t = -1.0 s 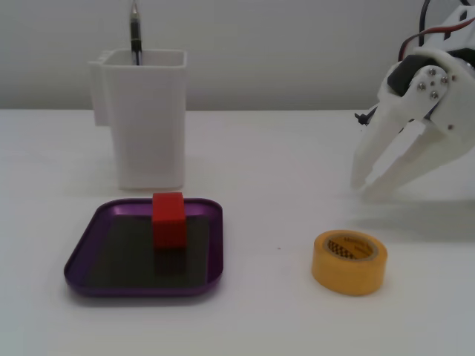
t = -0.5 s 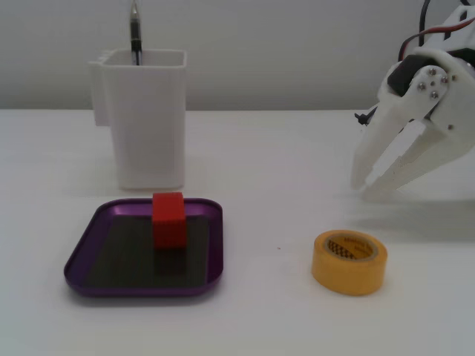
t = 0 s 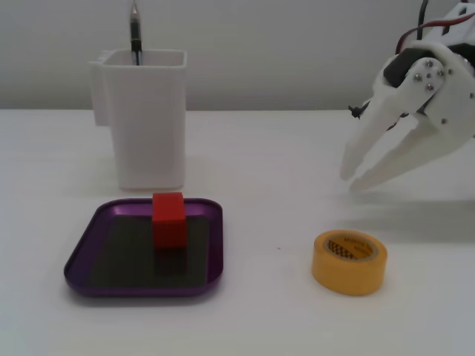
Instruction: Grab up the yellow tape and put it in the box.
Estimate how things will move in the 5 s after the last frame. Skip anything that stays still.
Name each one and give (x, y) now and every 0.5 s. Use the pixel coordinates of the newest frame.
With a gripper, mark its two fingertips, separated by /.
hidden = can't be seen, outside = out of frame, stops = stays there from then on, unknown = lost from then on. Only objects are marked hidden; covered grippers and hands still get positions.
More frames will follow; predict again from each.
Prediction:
yellow tape roll: (350, 262) (350, 262) (350, 262) (348, 265) (348, 267) (347, 270) (347, 271) (310, 239) (249, 186) (189, 133) (165, 173)
white robot gripper: (344, 178)/(352, 190) (321, 144)/(346, 157) (320, 182)/(371, 184) (346, 228)/(400, 222) (352, 236)/(404, 228) (351, 238)/(404, 228) (343, 249)/(395, 243) (304, 227)/(352, 232) (249, 178)/(289, 199) (194, 129)/(226, 166) (174, 172)/(204, 202)

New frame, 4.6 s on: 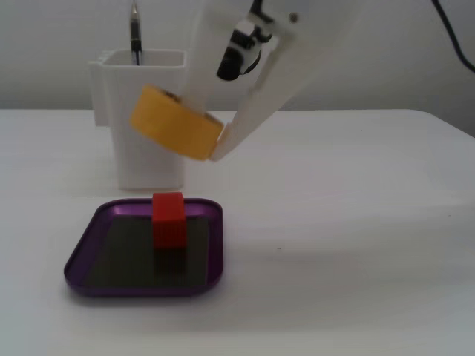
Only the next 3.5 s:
yellow tape roll: (177, 122) (163, 186) (148, 249) (154, 251) (158, 259) stops
white robot gripper: (183, 119)/(214, 159) (171, 185)/(202, 212) (160, 252)/(190, 266) (146, 233)/(193, 244) (123, 207)/(197, 217) outside (315, 42)/(344, 102) (313, 109)/(348, 152)

